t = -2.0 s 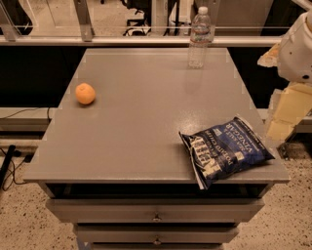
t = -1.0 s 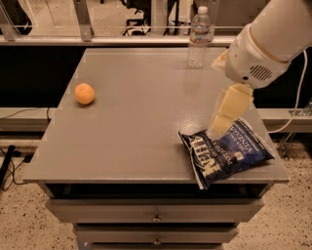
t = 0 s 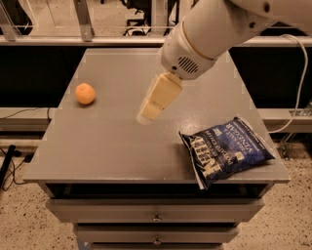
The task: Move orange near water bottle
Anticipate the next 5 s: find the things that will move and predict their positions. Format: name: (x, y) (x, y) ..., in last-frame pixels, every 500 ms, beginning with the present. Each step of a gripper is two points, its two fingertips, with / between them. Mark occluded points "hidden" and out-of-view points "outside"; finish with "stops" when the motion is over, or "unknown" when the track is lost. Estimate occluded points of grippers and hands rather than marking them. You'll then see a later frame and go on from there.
orange: (85, 94) (85, 94) (85, 94) (85, 94) (85, 94) (85, 94) (85, 94) (90, 91) (95, 89) (103, 84) (118, 74)
robot gripper with yellow fingers: (143, 120)/(160, 54) (124, 118)/(143, 55) (95, 111)/(119, 55) (61, 104)/(91, 53) (51, 102)/(82, 57) (53, 104)/(82, 65) (55, 106)/(82, 72) (66, 101)/(86, 75) (78, 95)/(90, 78) (90, 88)/(98, 77) (105, 77)/(113, 67)

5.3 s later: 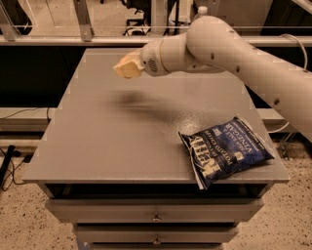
orange: (129, 67) (157, 58) (179, 57) (190, 57) (196, 47) (199, 51) (200, 55) (202, 59) (201, 63) stops
robot gripper with yellow fingers: (115, 69)/(124, 60) (144, 60)/(152, 52) (166, 59)/(174, 51) (179, 58)/(186, 50) (184, 49)/(192, 41) (188, 52)/(197, 44) (189, 56)/(199, 48) (190, 60)/(201, 52) (190, 64)/(200, 57) (178, 71)/(208, 52) (176, 70)/(211, 49)

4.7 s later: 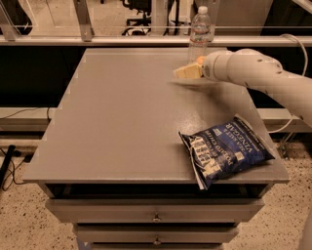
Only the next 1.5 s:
robot gripper with yellow fingers: (175, 73)/(211, 51) (179, 67)/(213, 45) (197, 61)/(226, 40) (212, 57)/(237, 39)

